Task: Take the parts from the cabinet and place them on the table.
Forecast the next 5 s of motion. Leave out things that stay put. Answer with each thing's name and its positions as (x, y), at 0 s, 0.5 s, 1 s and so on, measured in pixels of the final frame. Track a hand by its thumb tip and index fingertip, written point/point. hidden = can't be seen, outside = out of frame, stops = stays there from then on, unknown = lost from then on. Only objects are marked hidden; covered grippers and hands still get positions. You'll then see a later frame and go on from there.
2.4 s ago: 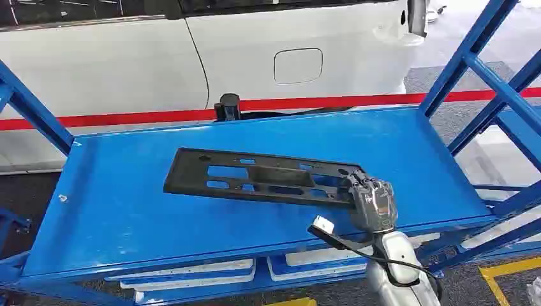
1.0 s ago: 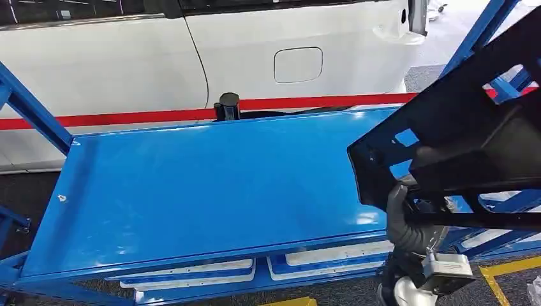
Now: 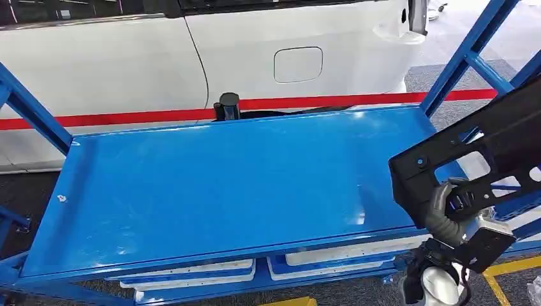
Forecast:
black plastic license plate bracket: (495, 144) (463, 119) (431, 94) (418, 85) (418, 87) (421, 90) (427, 91) (429, 92) (433, 94) (440, 98) (447, 102)
right robot hand: (446, 184)/(456, 180) (421, 177)/(433, 173) (396, 169)/(409, 166) (386, 167)/(399, 163) (381, 166)/(395, 161) (382, 166)/(396, 161) (385, 166)/(398, 161) (384, 167)/(398, 161) (387, 168)/(401, 163) (392, 169)/(406, 167) (397, 171)/(412, 170)

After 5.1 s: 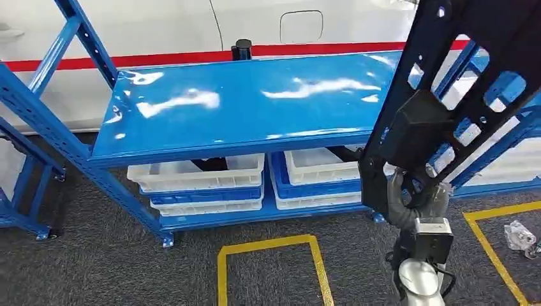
black plastic license plate bracket: (448, 103) (454, 110) (460, 117) (463, 122) (469, 128) (470, 134) (473, 139) (468, 147) (466, 154) (469, 153) (473, 157)
right robot hand: (398, 172)/(413, 171) (401, 177)/(416, 175) (403, 182)/(419, 180) (403, 185)/(420, 185) (407, 188)/(423, 188) (405, 190)/(422, 190) (407, 190)/(424, 190) (405, 192)/(422, 193) (403, 194)/(421, 195) (404, 195)/(422, 196) (409, 197)/(427, 198)

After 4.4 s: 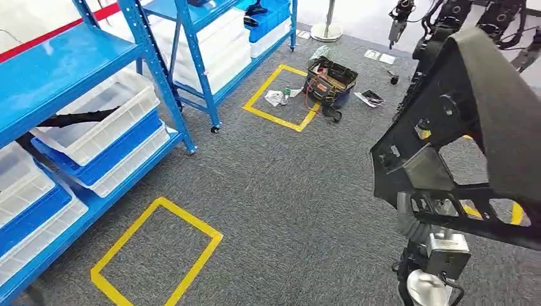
black plastic license plate bracket: (468, 152) (473, 158) (474, 153) (474, 148) (471, 142) (468, 136) (459, 134) (463, 140) (464, 138) (465, 140) (464, 144)
right robot hand: (403, 194)/(421, 195) (409, 198)/(427, 199) (410, 194)/(427, 195) (408, 190)/(426, 191) (403, 187)/(421, 188) (398, 185)/(415, 186) (387, 184)/(405, 185) (389, 189)/(407, 190) stops

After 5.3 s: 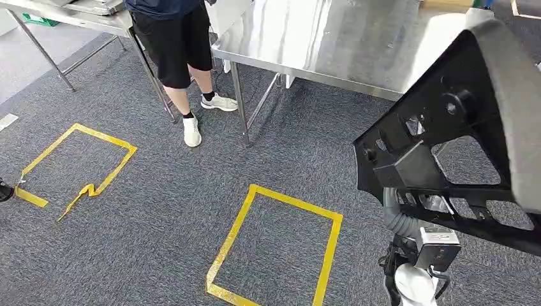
black plastic license plate bracket: (463, 145) (463, 145) (454, 146) stops
right robot hand: (390, 188)/(408, 189) (389, 188)/(407, 188) (383, 186)/(402, 187) (383, 186)/(401, 187) (382, 186)/(401, 187) (382, 185)/(401, 186) (379, 184)/(397, 185) stops
human hand on the right: outside outside outside outside outside outside (185, 3)/(193, 4) (177, 10)/(185, 13) (168, 18)/(177, 21) (162, 26)/(171, 30) (163, 38)/(172, 43)

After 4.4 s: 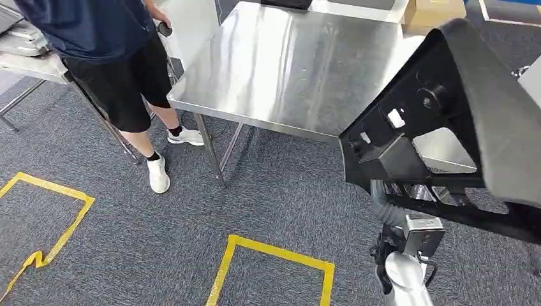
black plastic license plate bracket: (451, 139) (451, 143) (450, 147) (450, 148) (450, 150) (446, 154) (411, 192) (365, 166) (339, 120) (323, 94) (269, 74)
right robot hand: (376, 181)/(395, 182) (377, 183)/(396, 184) (378, 185)/(396, 185) (377, 186)/(396, 186) (377, 187)/(396, 187) (375, 189)/(394, 188) (356, 197)/(373, 192) (320, 188)/(338, 180) (303, 171)/(321, 162) (299, 152)/(316, 143) (283, 124)/(296, 112)
human hand on the right: (161, 24)/(171, 28) (162, 35)/(172, 41) (160, 47)/(170, 53) (142, 58)/(152, 64) (124, 70)/(135, 76) (98, 79)/(109, 85) (81, 85)/(92, 90) (78, 87)/(89, 92) (77, 86)/(88, 91) (75, 85)/(86, 90) (72, 84)/(83, 89)

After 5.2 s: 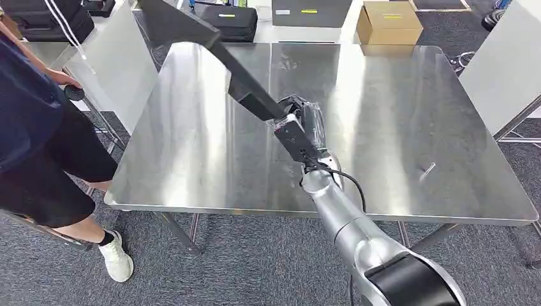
black plastic license plate bracket: (237, 73) (204, 119) (194, 147) (235, 134) (281, 118) (328, 106) (326, 123) (307, 132) (291, 140) (301, 134) (335, 124)
white controller with strap: hidden hidden hidden hidden (17, 15) (17, 13) (35, 5) (51, 5) (68, 8) (46, 41) hidden
right robot hand: (274, 118)/(285, 102) (252, 130)/(255, 115) (242, 139)/(241, 123) (273, 133)/(273, 116) (314, 121)/(318, 104) (352, 117)/(359, 101) (353, 124)/(366, 90) (347, 121)/(359, 86) (341, 119)/(351, 85) (351, 121)/(366, 88) (391, 123)/(409, 95)
human hand on the left: outside outside outside outside (57, 2)/(74, 14) (59, 2)/(75, 14) (76, 0)/(91, 5) (85, 0)/(100, 8) (89, 2)/(104, 19) (12, 3)/(51, 57) outside

